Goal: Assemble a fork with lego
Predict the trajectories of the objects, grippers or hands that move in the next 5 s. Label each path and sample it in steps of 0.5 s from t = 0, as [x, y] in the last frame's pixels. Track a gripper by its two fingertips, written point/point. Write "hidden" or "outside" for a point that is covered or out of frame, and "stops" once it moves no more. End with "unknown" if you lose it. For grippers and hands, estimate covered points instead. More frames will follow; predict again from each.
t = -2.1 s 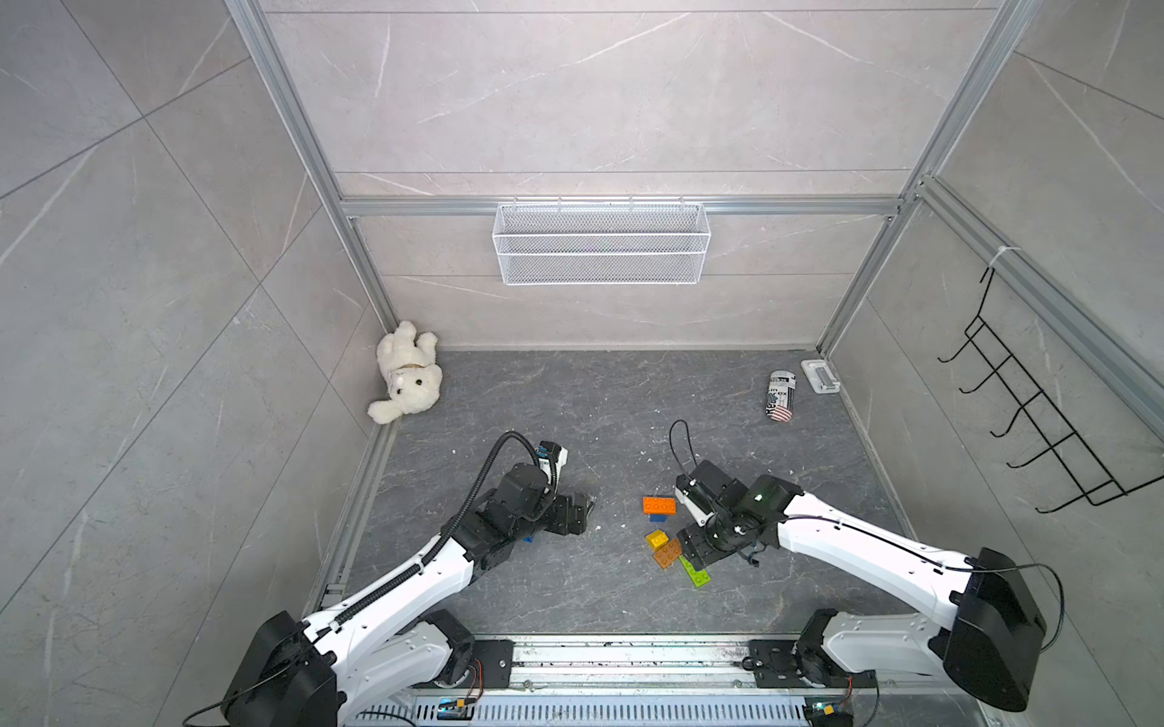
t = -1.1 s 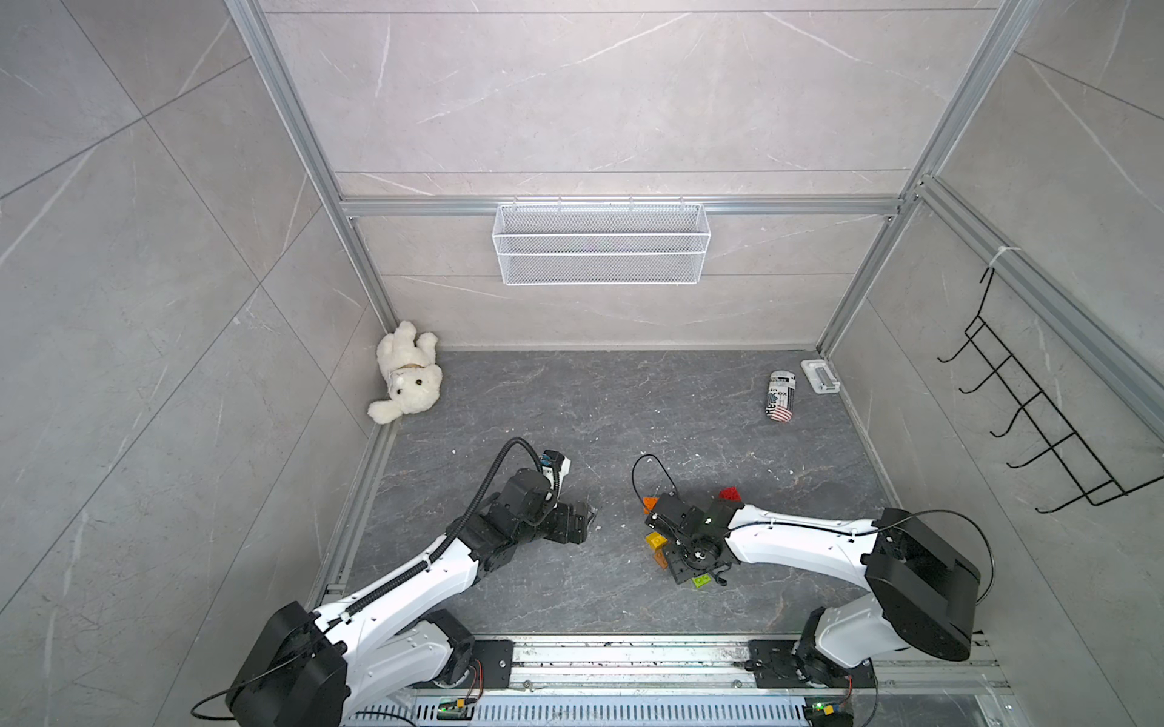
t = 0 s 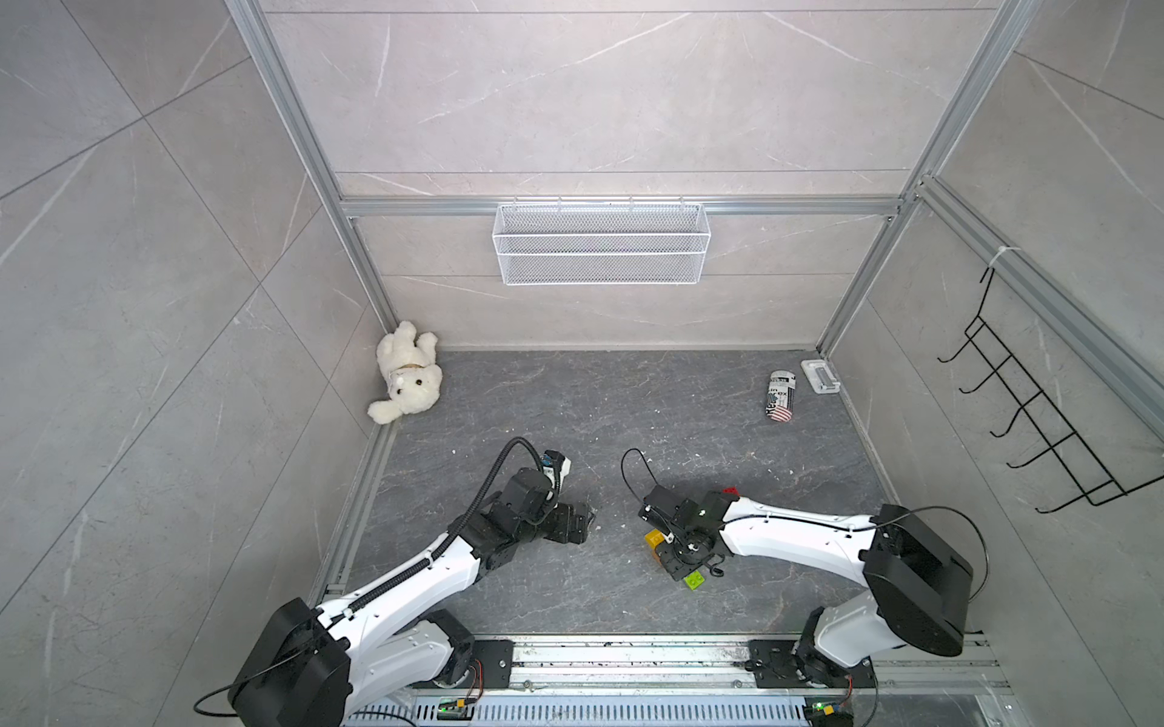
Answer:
lime green long brick: [687, 573] hidden hidden hidden hidden hidden hidden hidden hidden hidden [675, 507]
robot's left gripper: [557, 505]/[595, 513] [557, 500]/[595, 509] [549, 493]/[587, 500] [544, 489]/[582, 492] [543, 486]/[581, 489] [541, 485]/[579, 487] [540, 483]/[578, 486] [540, 483]/[577, 485] [537, 482]/[576, 485] [533, 496]/[571, 499] [534, 498]/[572, 501]
robot's right gripper: [672, 563]/[685, 554] [665, 539]/[673, 523] [666, 504]/[668, 488] [662, 503]/[663, 488] [663, 511]/[664, 495] [664, 511]/[663, 495] [662, 512]/[662, 497] [662, 521]/[663, 496] [663, 509]/[666, 480] [679, 553]/[680, 527] [678, 562]/[678, 537]

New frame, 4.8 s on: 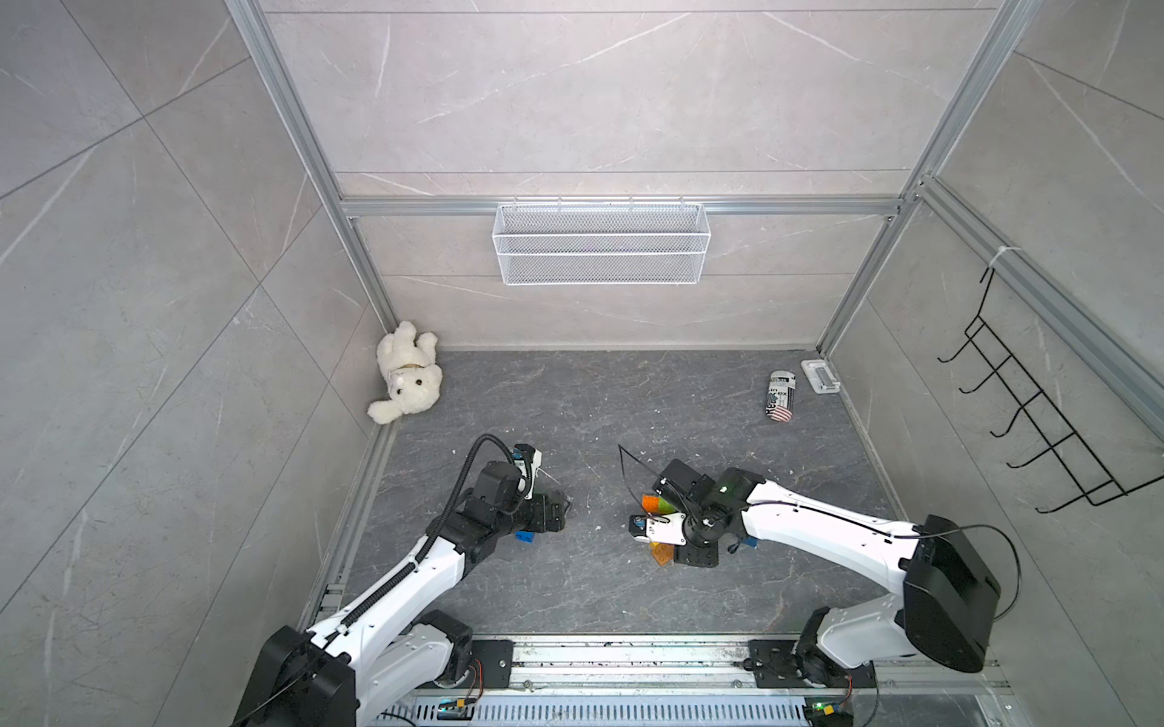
tan-orange flat brick: [667, 551] [666, 551] [653, 551] [645, 560] [644, 562] [642, 543] [641, 520] [639, 497] stops
robot's right gripper: [683, 561]/[683, 535] [673, 559]/[673, 534] [666, 562]/[667, 545] [659, 579]/[662, 554] [659, 576]/[662, 556] [659, 575]/[661, 559] [650, 529]/[653, 512] [653, 503]/[654, 488] stops

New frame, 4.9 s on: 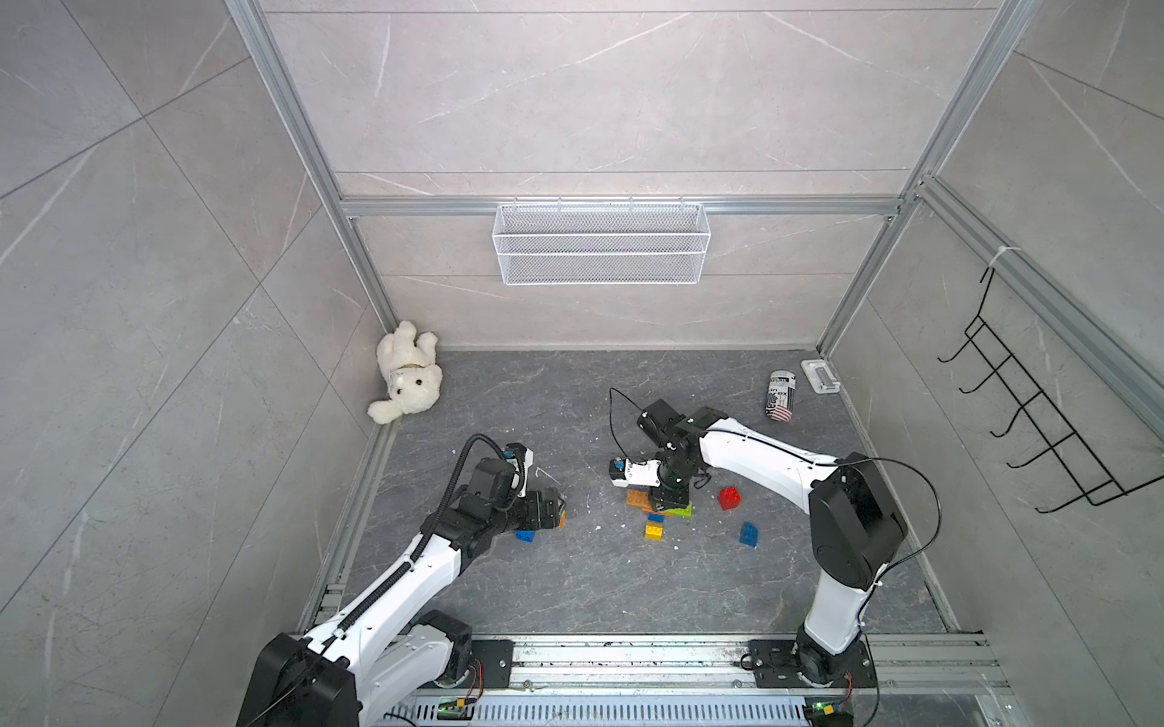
tan-orange flat brick: [642, 500] [640, 500] [640, 500] [640, 500] [640, 500] [636, 503] [628, 509] stops
robot's left gripper: [526, 502]/[565, 501] [526, 502]/[565, 500] [526, 502]/[564, 500] [526, 502]/[564, 500] [526, 501]/[564, 500] [526, 502]/[564, 500] [526, 502]/[564, 500] [528, 503]/[566, 500] [541, 499]/[575, 498] [593, 492]/[627, 496] [609, 503]/[641, 508]
robot's right gripper: [656, 510]/[657, 496] [656, 510]/[658, 497] [656, 511]/[658, 497] [656, 511]/[659, 498] [656, 510]/[658, 496] [659, 513]/[661, 498] [660, 516]/[663, 499] [654, 514]/[657, 493] [659, 515]/[670, 473] [658, 498]/[683, 468] [675, 495]/[710, 475]

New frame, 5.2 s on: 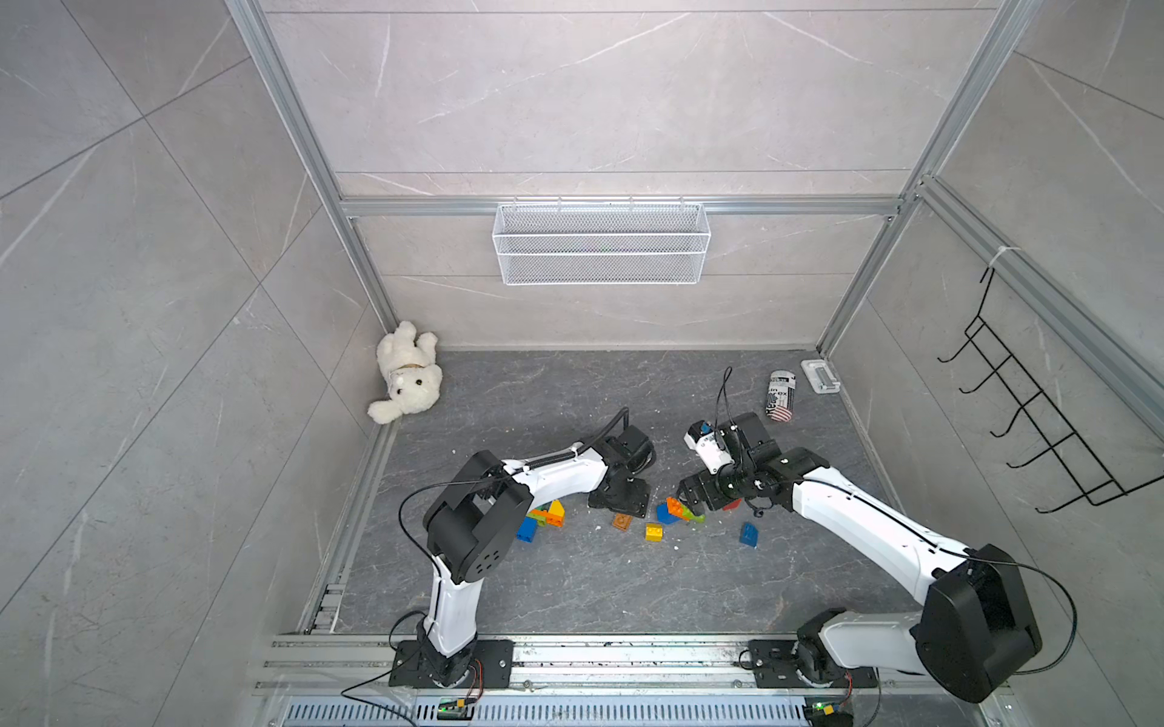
tan-orange flat brick: [624, 514] [622, 518] [612, 514] [600, 496] [598, 496] [593, 501] [589, 506] [583, 510] [582, 511] [582, 511] [611, 509]
robot's left gripper: [612, 505]/[643, 511] [616, 514]/[635, 521] [605, 518]/[617, 519] [598, 496]/[610, 495] [598, 498]/[609, 497] [598, 499]/[609, 497] [593, 505]/[604, 503] [577, 512]/[588, 510] [576, 512]/[587, 510] [576, 513]/[587, 510] [614, 513]/[623, 509]
robot's right gripper: [678, 497]/[714, 478] [681, 493]/[717, 476] [674, 499]/[698, 483] [677, 515]/[695, 492] [676, 525]/[690, 499] [677, 521]/[684, 506] [674, 518]/[681, 504] [669, 521]/[675, 507] [665, 521]/[673, 505] [656, 518]/[665, 498] [651, 494]/[667, 475]

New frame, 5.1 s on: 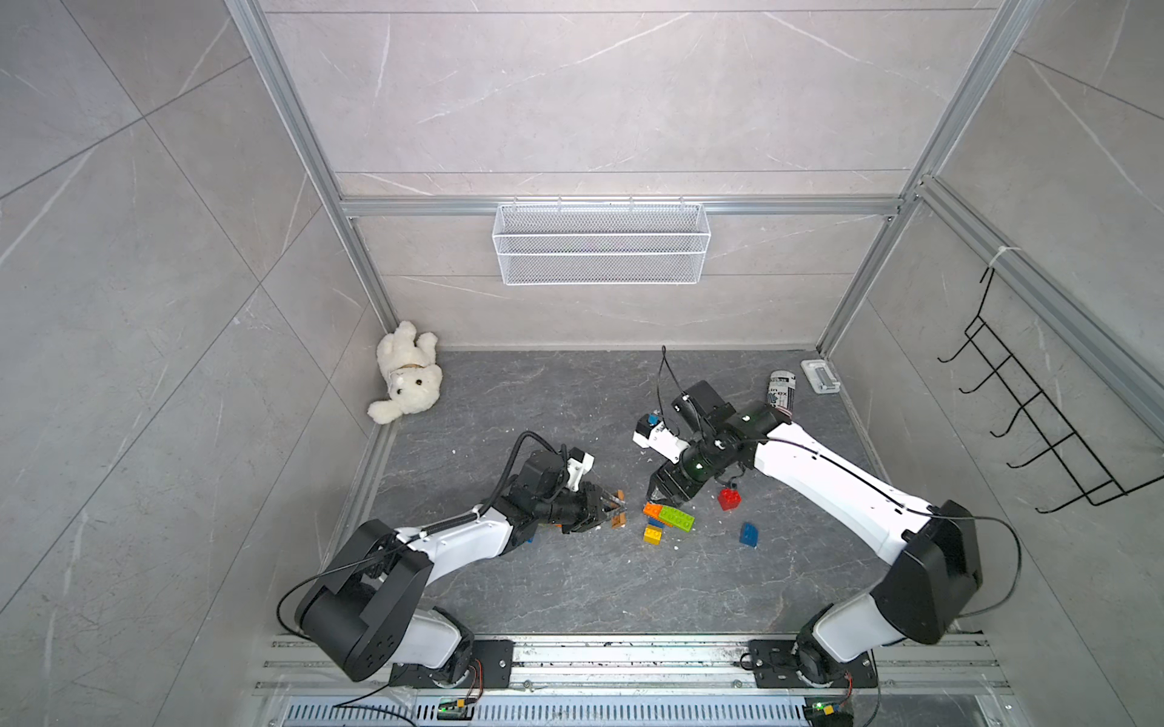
tan-orange flat brick: [618, 509] [604, 460] [597, 449] [597, 442] [596, 444] [595, 447] [595, 450] [596, 452] [598, 452] [615, 449] [645, 460]
robot's left gripper: [616, 512]/[624, 507] [606, 464]/[610, 459] [599, 452]/[601, 448] [600, 445]/[601, 442] [601, 446]/[601, 443] [601, 451]/[601, 448] [600, 455]/[601, 451] [600, 456]/[601, 452] [601, 459]/[602, 453] [565, 450]/[568, 438] [559, 480]/[570, 462]
robot's right gripper: [649, 500]/[666, 482] [615, 482]/[628, 483] [606, 453]/[607, 459] [599, 464]/[599, 470] [602, 465]/[601, 471] [600, 463]/[599, 469] [598, 463]/[597, 469] [600, 463]/[599, 468] [600, 466]/[600, 469] [623, 456]/[628, 456] [660, 468]/[669, 461]

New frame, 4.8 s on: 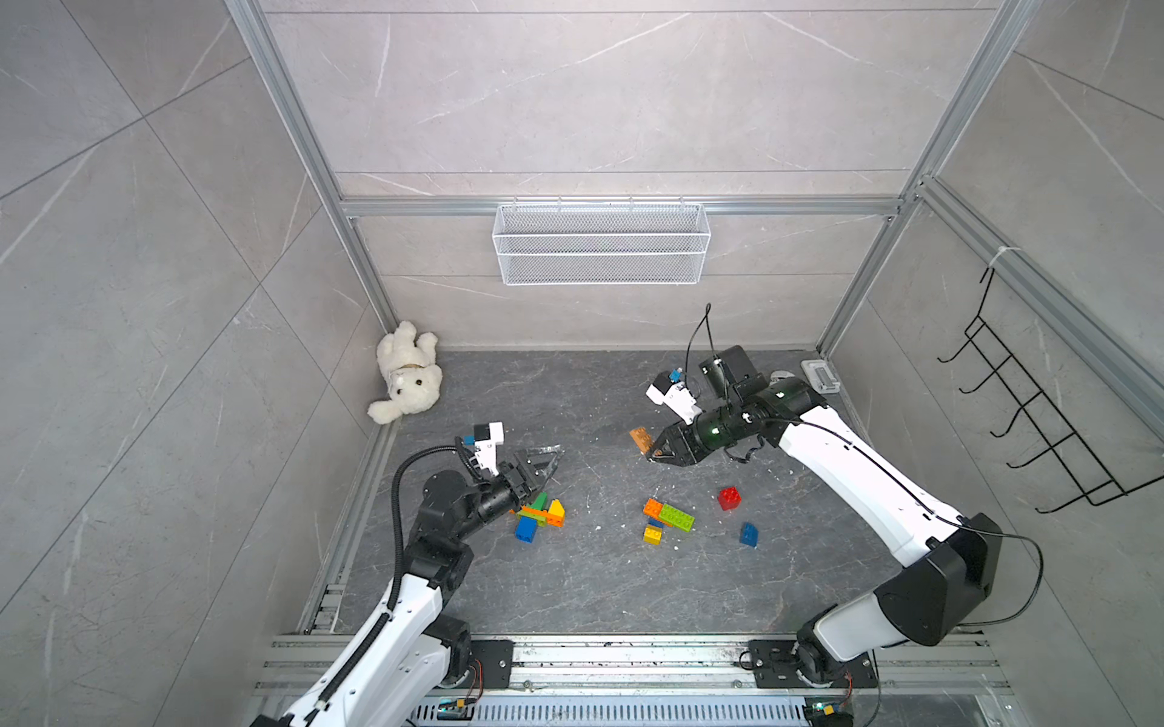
tan-orange flat brick: [644, 443] [646, 485] [642, 493] [642, 499] stops
robot's left gripper: [556, 463]/[563, 450] [574, 489]/[588, 471] [579, 489]/[593, 472] stops
robot's right gripper: [649, 457]/[658, 452] [657, 497]/[664, 487] [651, 503]/[658, 493] [652, 511]/[659, 500] [654, 512]/[661, 501] [654, 514]/[661, 502] [651, 516]/[659, 502] [649, 512]/[661, 493] [709, 499]/[733, 488] [719, 500]/[744, 493] [722, 498]/[737, 494]

